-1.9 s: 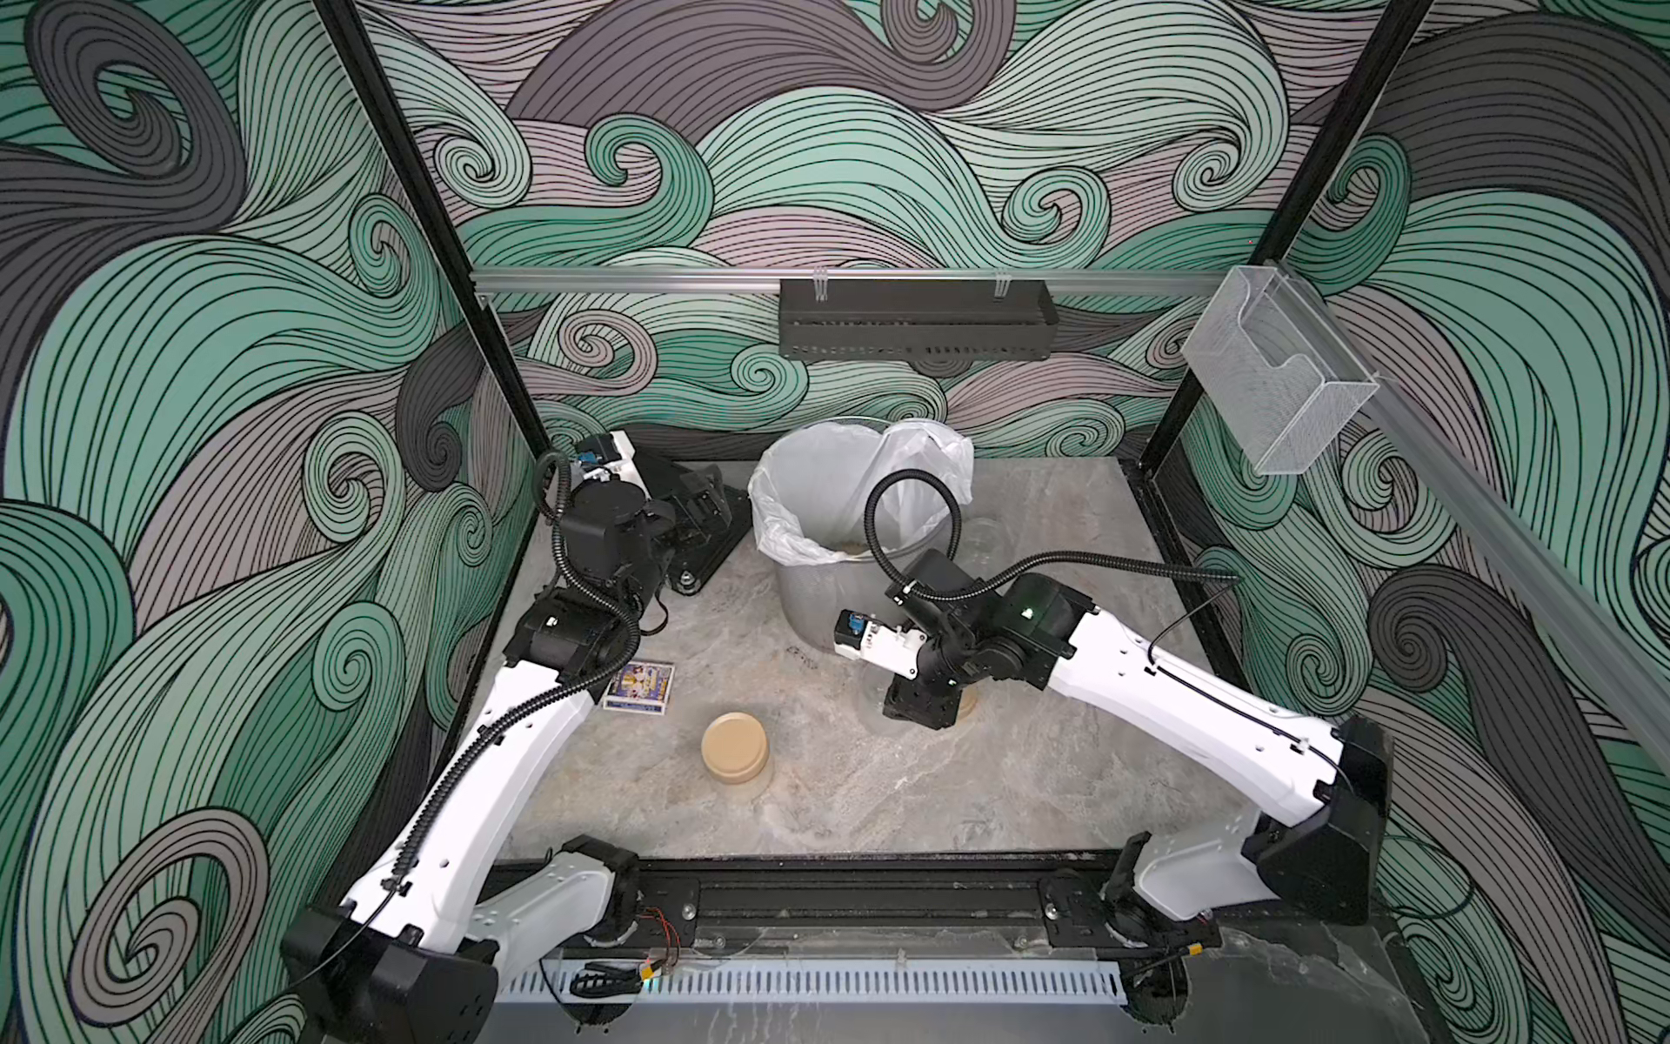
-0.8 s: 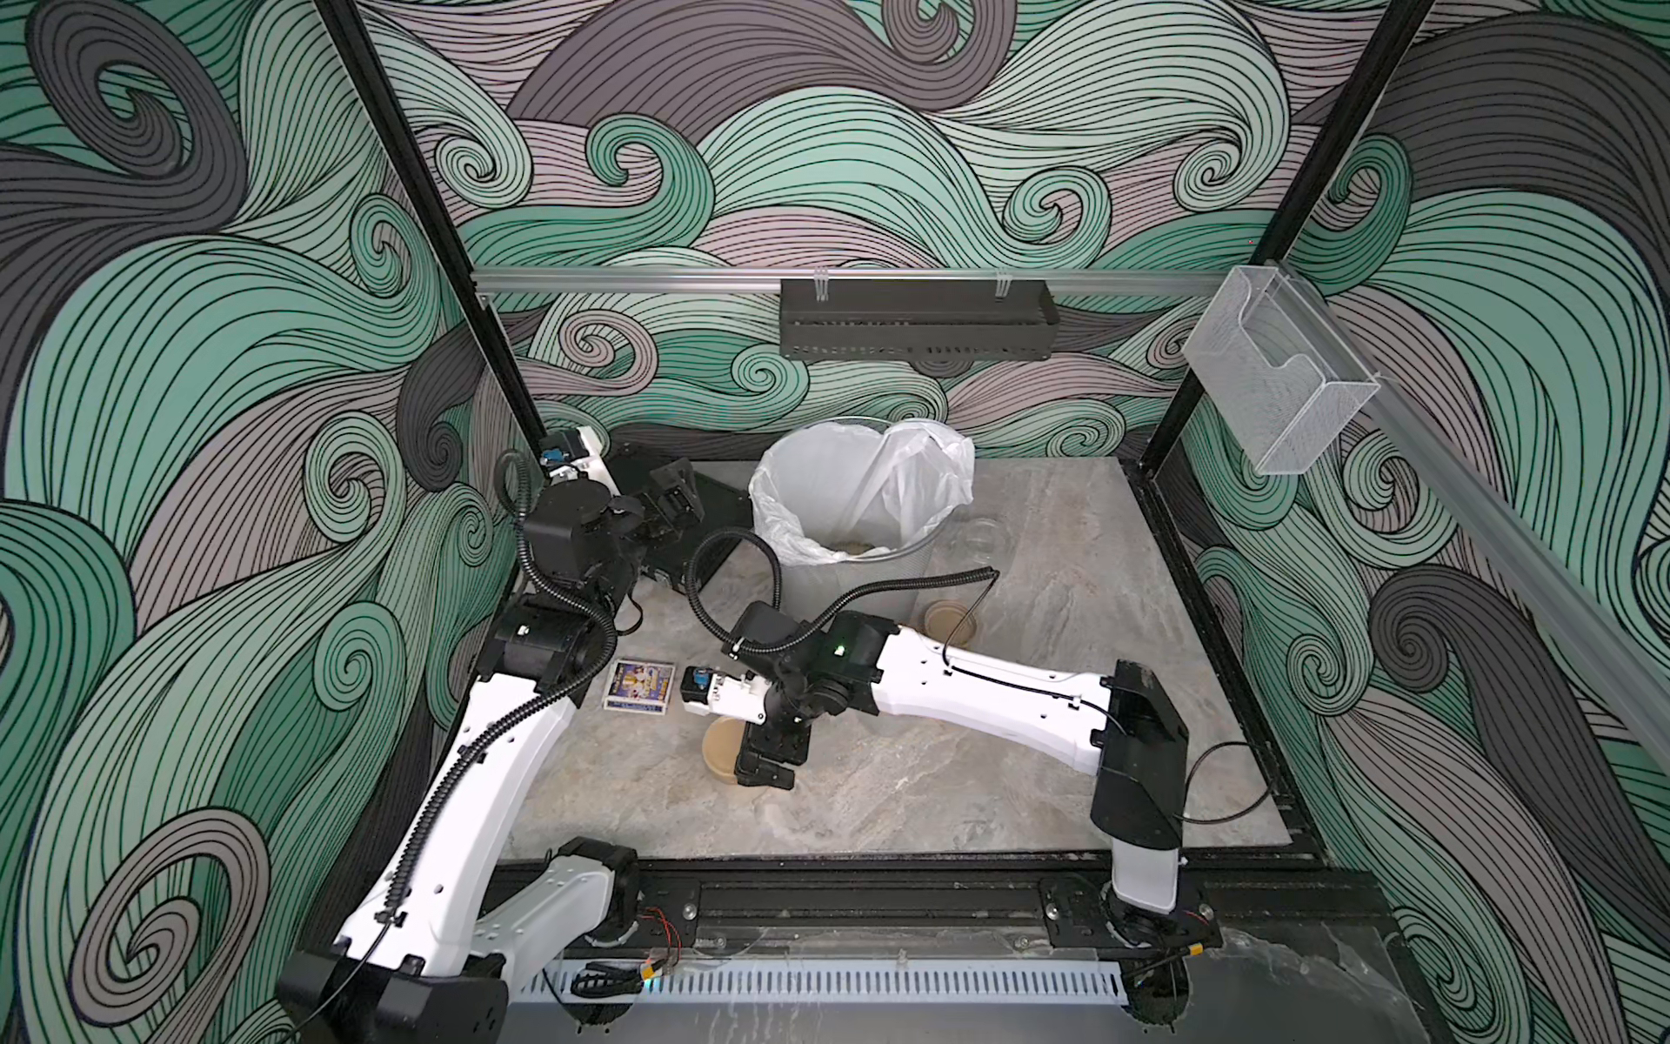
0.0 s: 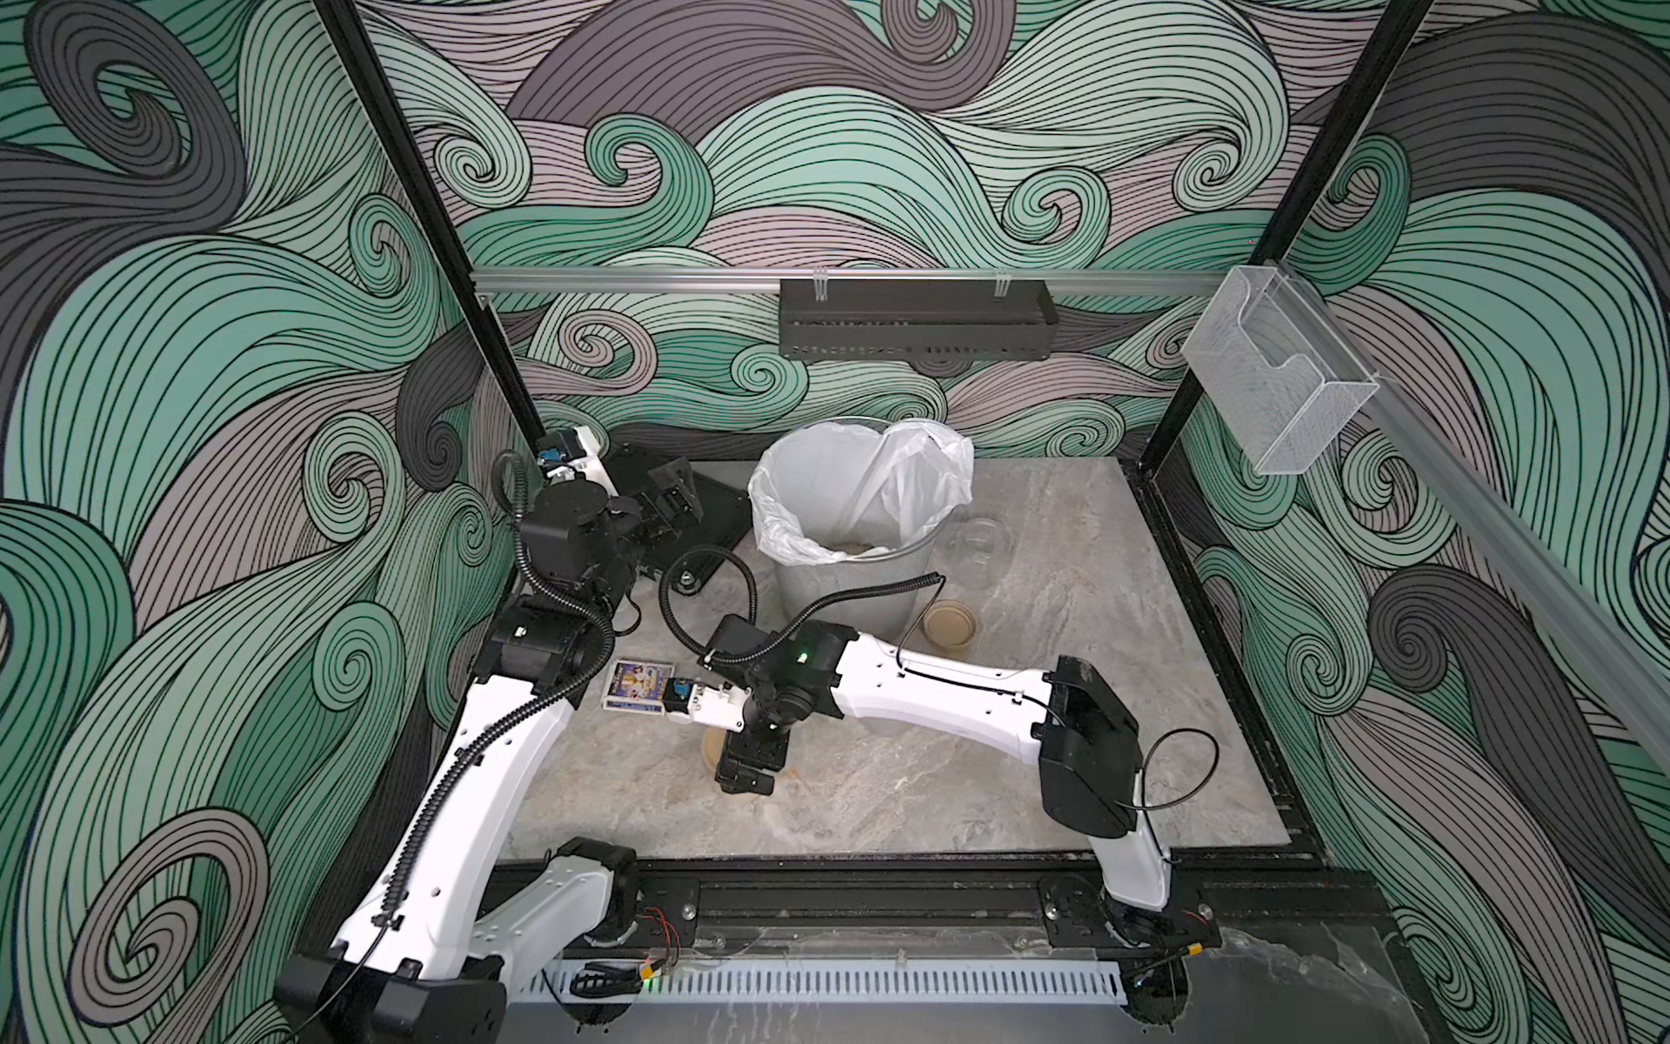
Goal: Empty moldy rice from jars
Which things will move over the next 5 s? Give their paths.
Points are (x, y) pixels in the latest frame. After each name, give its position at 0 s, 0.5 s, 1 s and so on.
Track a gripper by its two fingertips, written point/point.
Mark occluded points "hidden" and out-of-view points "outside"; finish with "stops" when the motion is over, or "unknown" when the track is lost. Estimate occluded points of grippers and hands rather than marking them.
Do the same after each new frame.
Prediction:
clear jar of rice: (738, 757) (738, 757) (738, 750) (760, 710) (794, 682) (819, 651) (847, 616) (865, 596) (873, 587) stops
tan jar lid: (733, 744) (733, 744) (736, 734) (760, 690) (801, 652) (833, 618) (869, 582) (889, 562) (897, 553) stops
robot's left gripper: (617, 493)/(682, 464) (618, 493)/(683, 464) (619, 494)/(683, 464) (618, 493)/(683, 464) (618, 493)/(683, 464) (631, 490)/(696, 467) (662, 477)/(730, 476) (711, 491)/(769, 515) (761, 517)/(802, 558) (820, 553)/(845, 603) (865, 565)/(881, 614)
robot's right gripper: (729, 788)/(746, 714) (724, 788)/(741, 719) (727, 775)/(744, 714) (750, 729)/(773, 672) (781, 695)/(809, 643) (809, 658)/(841, 613) (838, 617)/(872, 582) (861, 592)/(895, 567) (875, 579)/(905, 559) (871, 575)/(894, 556) (869, 575)/(887, 556)

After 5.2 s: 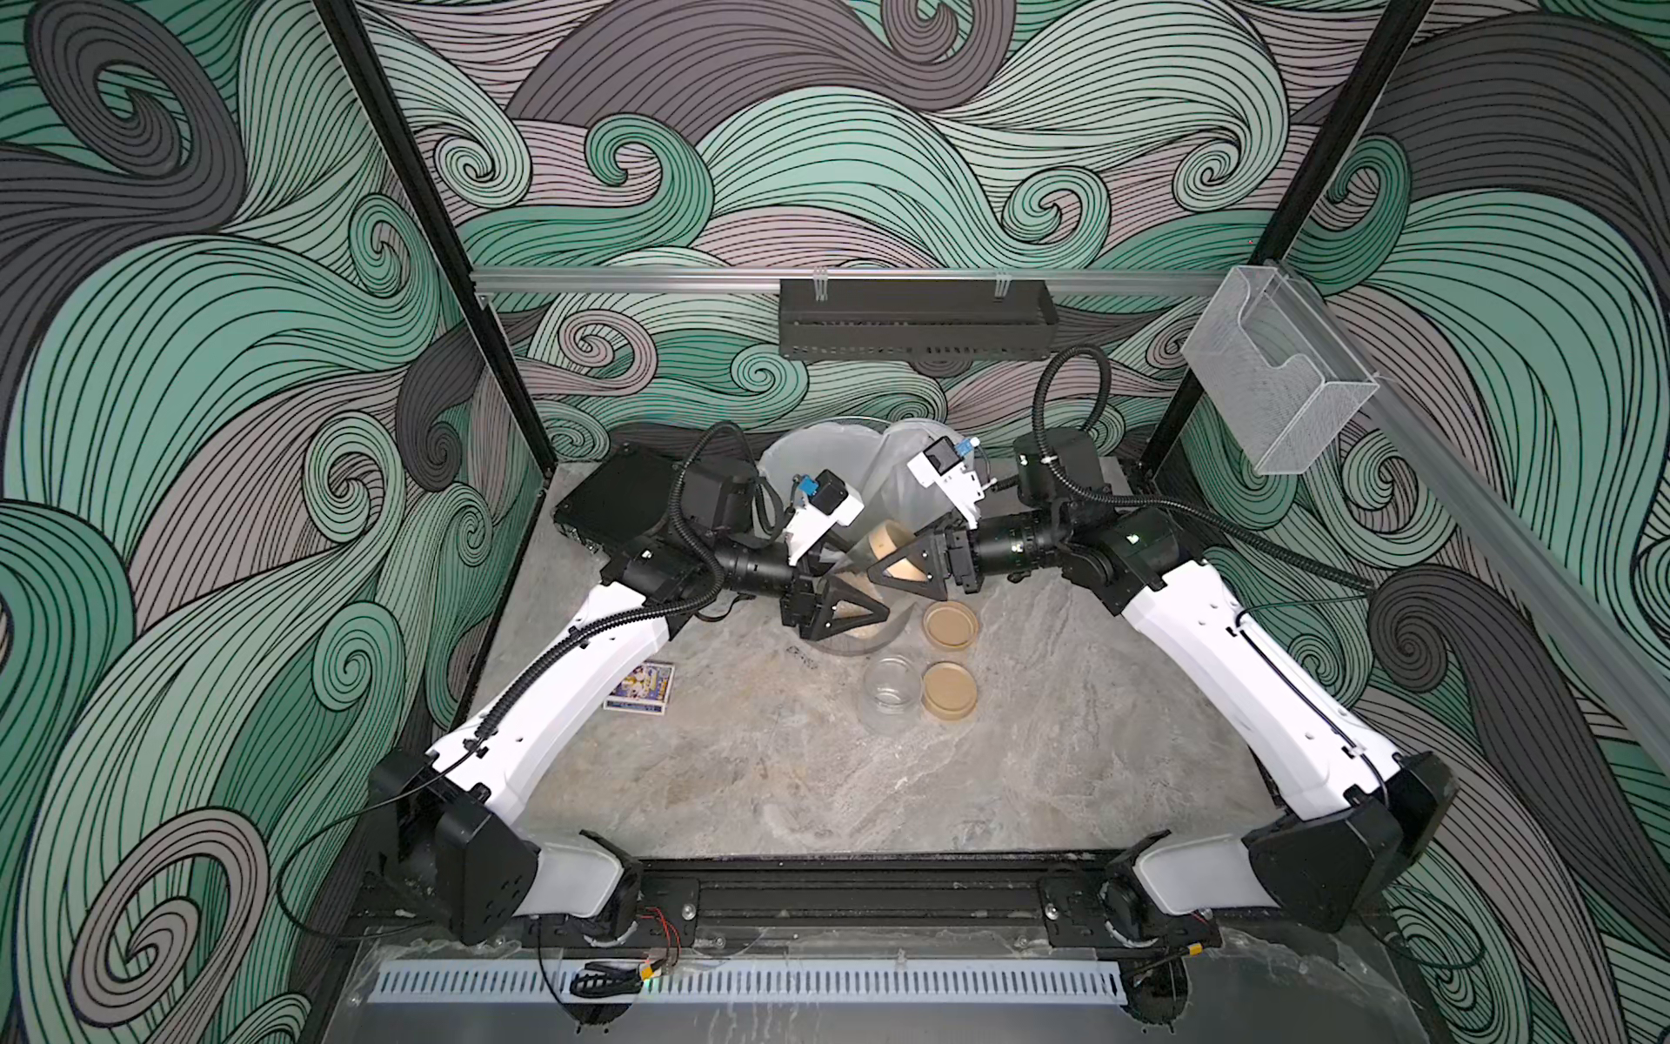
robot's right gripper: (872, 573)/(890, 556) (874, 570)/(893, 553) (875, 568)/(895, 552) (878, 564)/(897, 547) (878, 562)/(897, 544) (882, 559)/(897, 534) (882, 556)/(897, 531) (882, 555)/(897, 531) (885, 549)/(907, 527) stops

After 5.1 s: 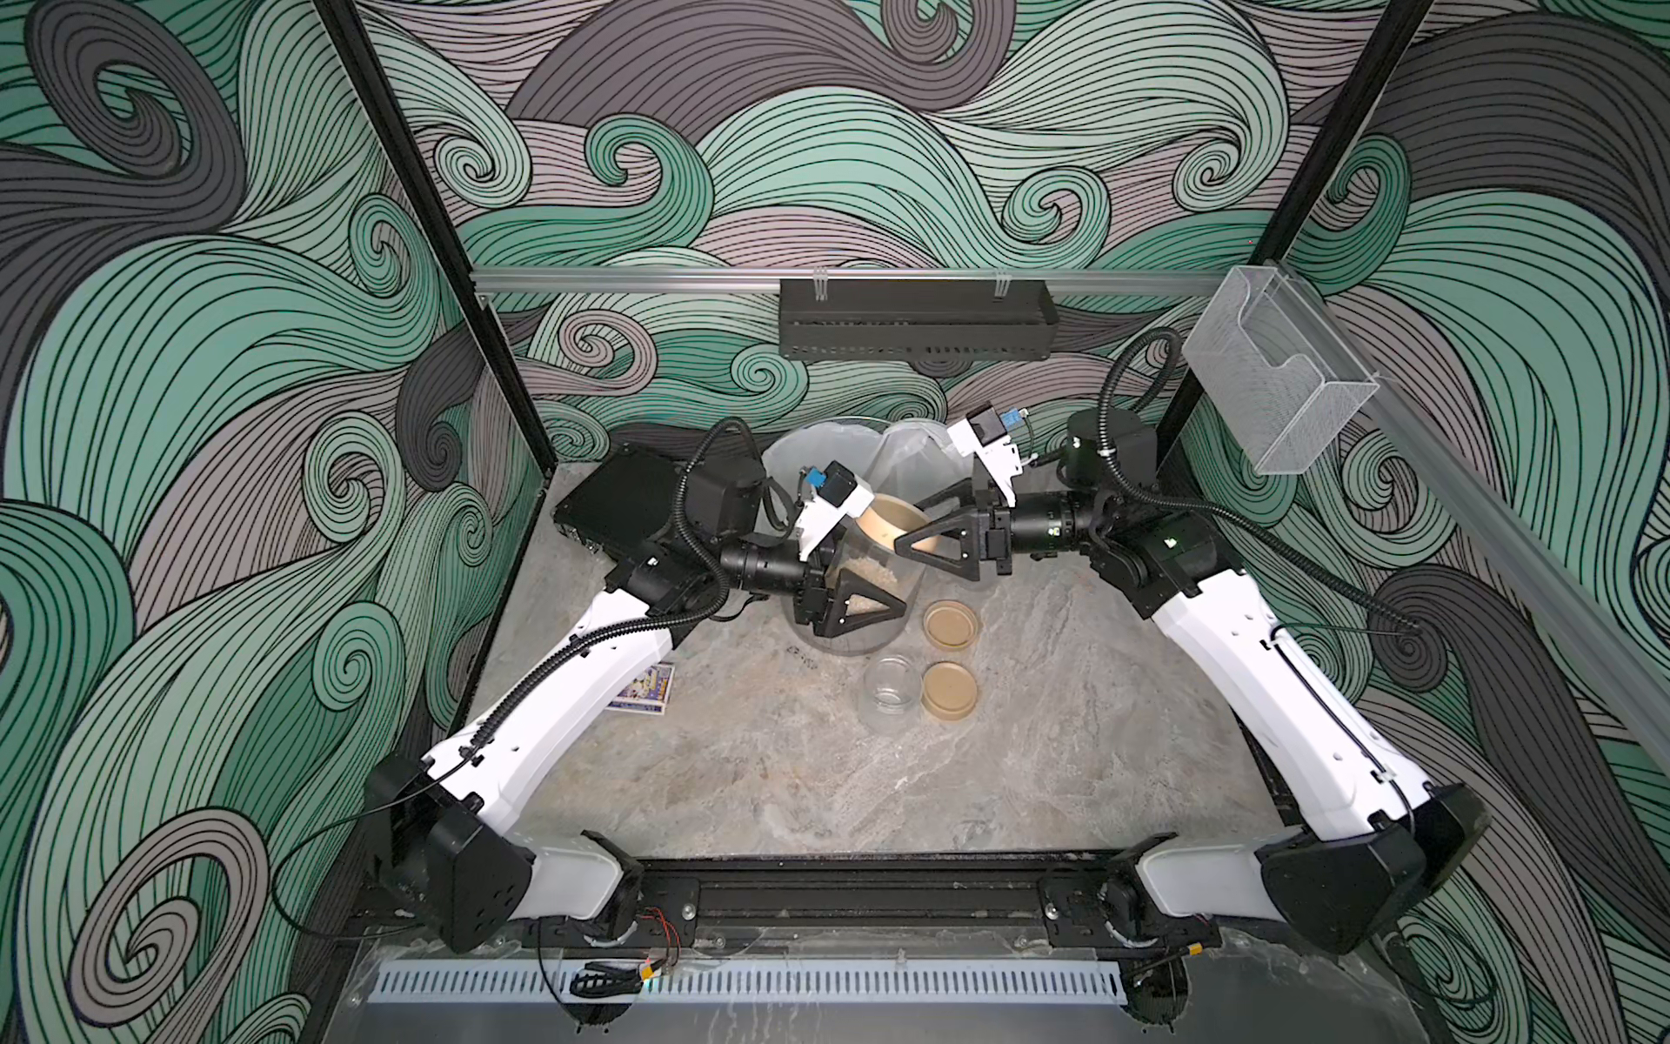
robot's right gripper: (896, 545)/(901, 519) (906, 536)/(894, 505) (910, 529)/(895, 492) (916, 535)/(908, 500) (933, 525)/(946, 496) (956, 512)/(974, 480) (911, 526)/(934, 496) (881, 540)/(907, 514) (876, 539)/(904, 515) (877, 537)/(898, 513) (902, 546)/(901, 510)

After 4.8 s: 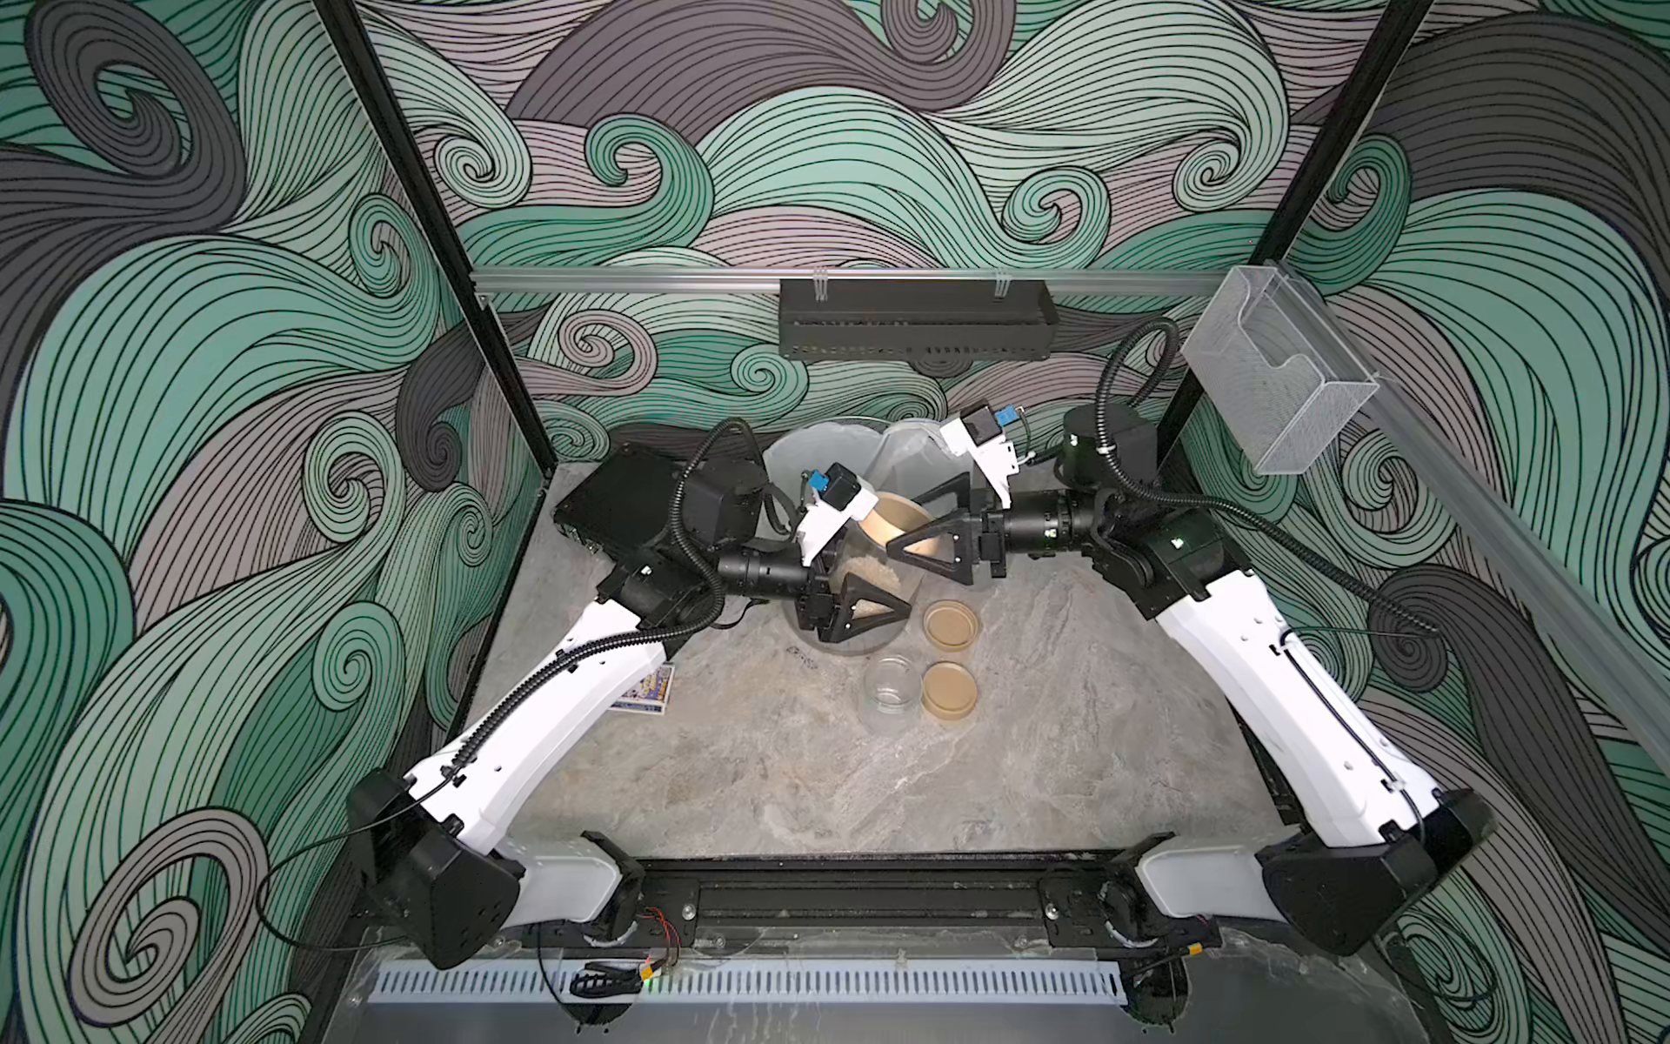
robot's left gripper: (888, 563)/(907, 609) (900, 564)/(911, 609) (902, 555)/(912, 601) (901, 558)/(911, 606) (889, 558)/(905, 606) (862, 541)/(892, 590) (857, 539)/(890, 587) (862, 540)/(894, 588) (867, 543)/(898, 590) (887, 561)/(901, 603) (896, 552)/(902, 598)
robot's right gripper: (891, 545)/(900, 514) (909, 539)/(895, 503) (917, 530)/(887, 490) (921, 526)/(891, 486) (943, 509)/(941, 476) (945, 501)/(967, 477) (895, 522)/(924, 500) (874, 528)/(902, 508) (872, 523)/(894, 505) (890, 535)/(888, 501) (908, 515)/(881, 482)

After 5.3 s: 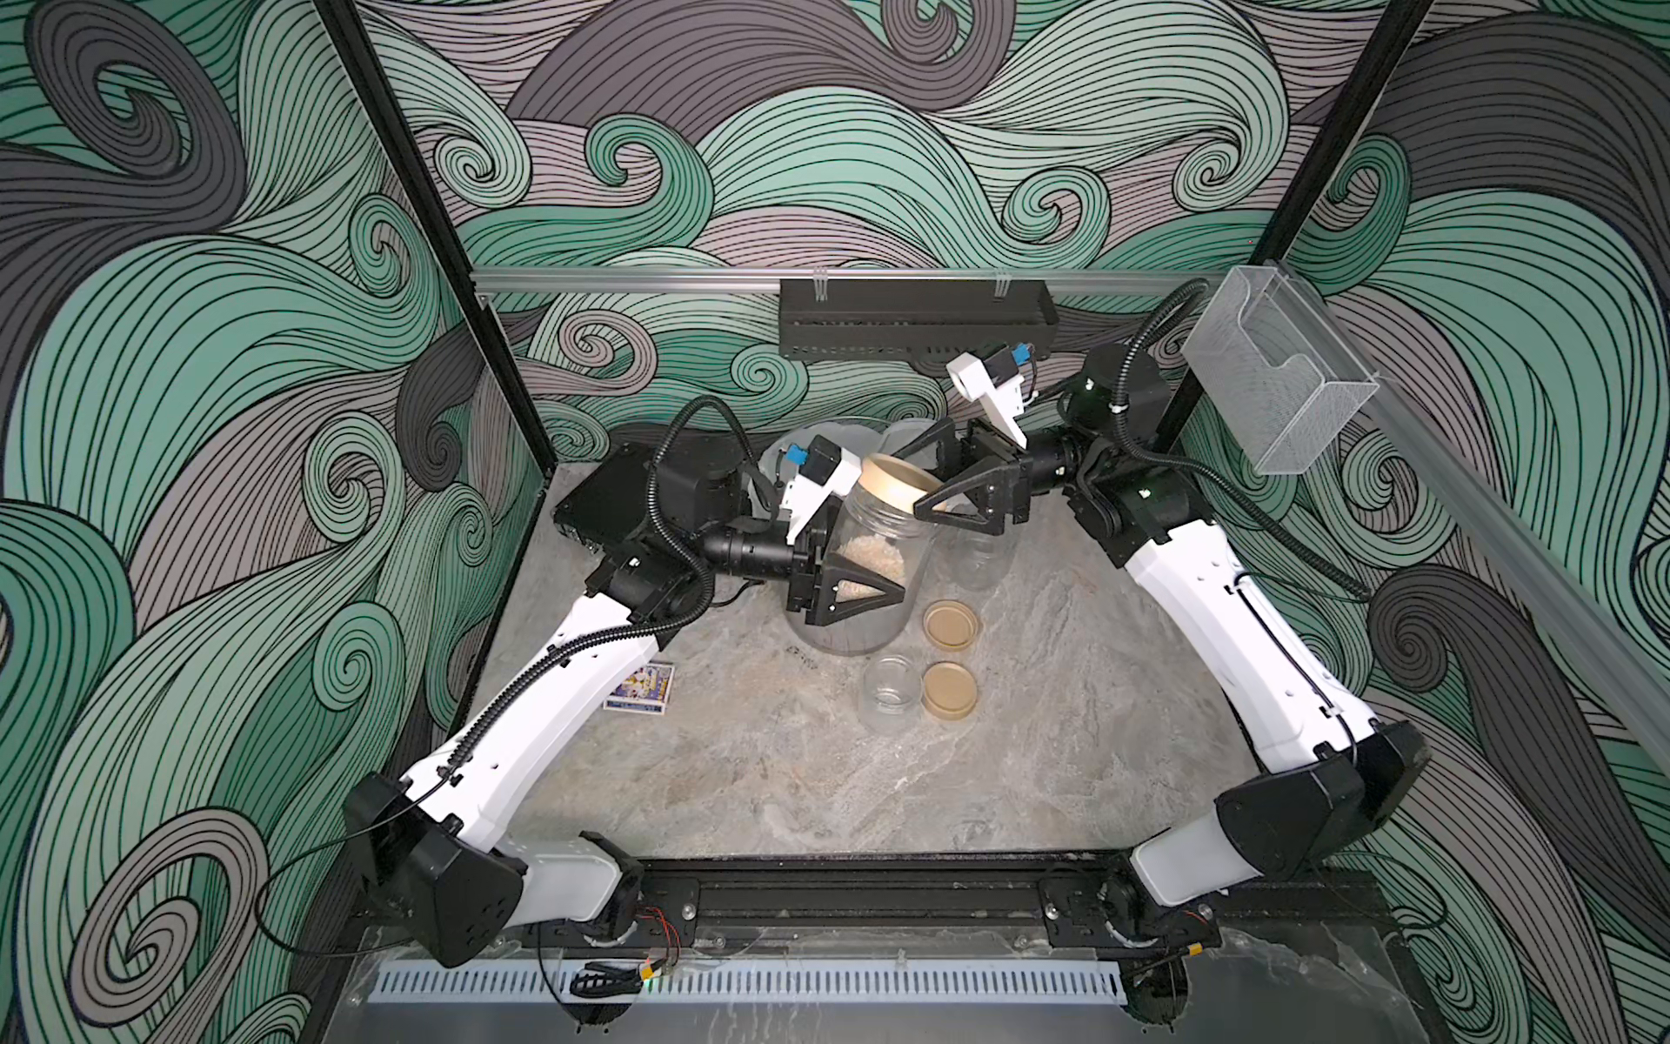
tan jar lid: (900, 485) (952, 478) (1005, 470) (1017, 542) (1028, 615) hidden hidden (1005, 647) stops
robot's right gripper: (911, 505)/(883, 469) (935, 472)/(920, 432) (997, 492)/(1006, 458) (996, 570)/(1026, 561) (1004, 629)/(1047, 630) (994, 651)/(1041, 648) (992, 654)/(1040, 649) (985, 657)/(1033, 650) (981, 661)/(1032, 654) (977, 651)/(1031, 644) (984, 613)/(1045, 604)

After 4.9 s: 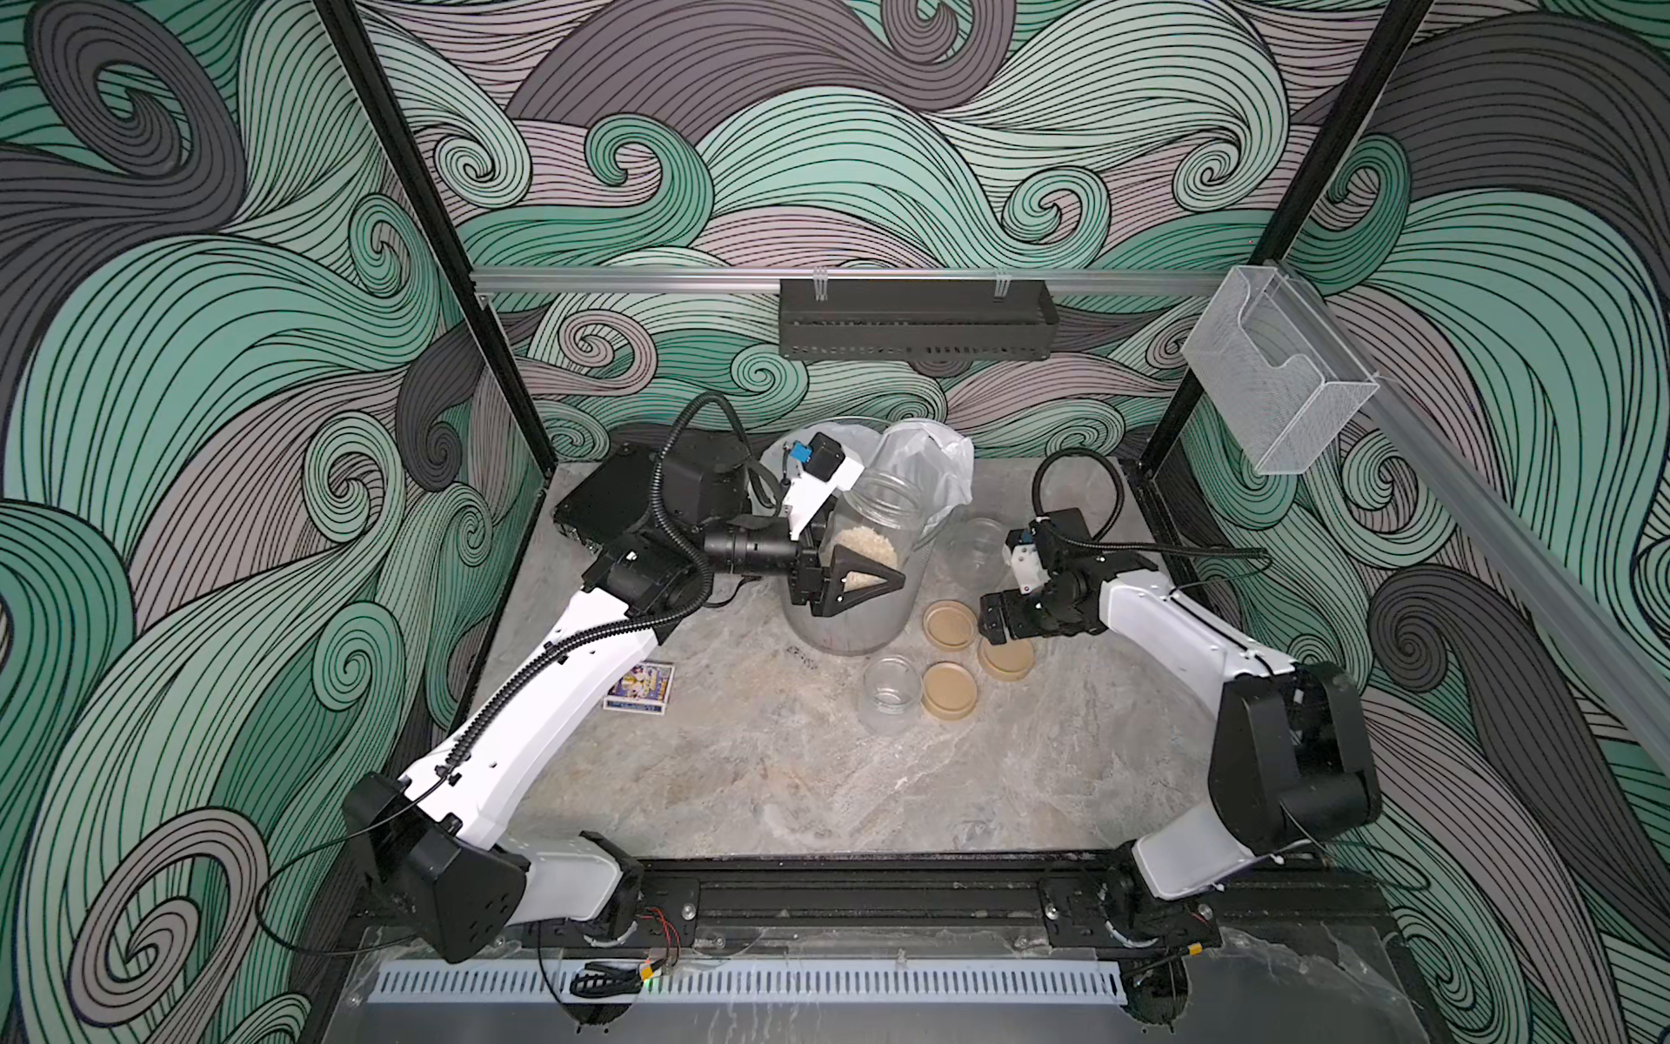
clear jar of rice: (872, 532) (853, 493) (854, 495) (855, 497) (856, 501) (859, 507) (858, 500) (854, 490) (851, 485) stops
robot's left gripper: (881, 530)/(899, 577) (858, 487)/(881, 532) (847, 480)/(874, 521) (850, 482)/(876, 523) (860, 492)/(883, 534) (865, 517)/(884, 563) (867, 501)/(886, 549) (862, 488)/(879, 541) (849, 468)/(875, 531) (836, 458)/(866, 523) (826, 436)/(863, 504)
robot's right gripper: (981, 628)/(1041, 620) (990, 534)/(1051, 513) (941, 456)/(964, 412) (884, 497)/(892, 456) (873, 508)/(881, 467) (876, 535)/(881, 501) (863, 515)/(865, 497) (860, 508)/(862, 497) (856, 511)/(858, 503) (857, 499)/(859, 494) (881, 477)/(884, 474)

